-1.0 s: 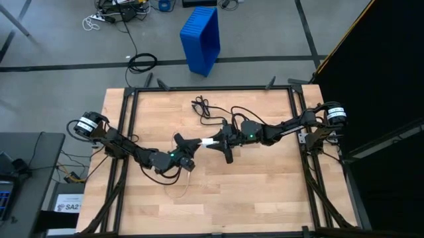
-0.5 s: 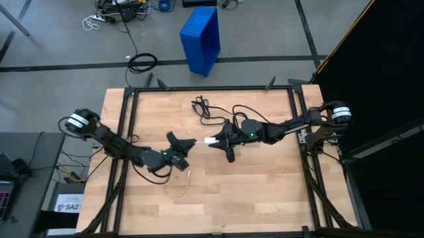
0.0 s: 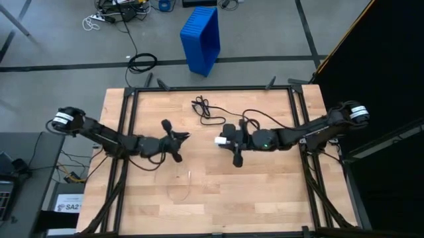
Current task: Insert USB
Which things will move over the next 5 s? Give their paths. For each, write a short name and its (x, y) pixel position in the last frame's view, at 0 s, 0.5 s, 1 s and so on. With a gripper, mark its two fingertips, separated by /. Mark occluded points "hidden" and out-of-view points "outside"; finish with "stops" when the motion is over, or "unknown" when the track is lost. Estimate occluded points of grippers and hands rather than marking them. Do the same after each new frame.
white USB charger: (221, 140) (235, 132) (249, 124) (263, 116) stops
thin white USB cable: (176, 169) (176, 172) (176, 175) stops
robot's left gripper: (190, 134)/(190, 134) (188, 133)/(188, 133) (190, 135)/(190, 135) (191, 131)/(191, 131) (191, 131)/(191, 131) (191, 126)/(193, 133) (177, 119)/(178, 120) (159, 116)/(159, 116) (162, 121)/(162, 121) stops
robot's right gripper: (219, 143)/(220, 139) (240, 121)/(243, 117) (257, 113)/(259, 111) (259, 117)/(262, 116) (254, 116)/(260, 111) (250, 115)/(255, 109) (261, 111)/(262, 109) (270, 110)/(270, 110) (269, 114)/(269, 114) (265, 120)/(265, 120) (265, 120)/(265, 120)

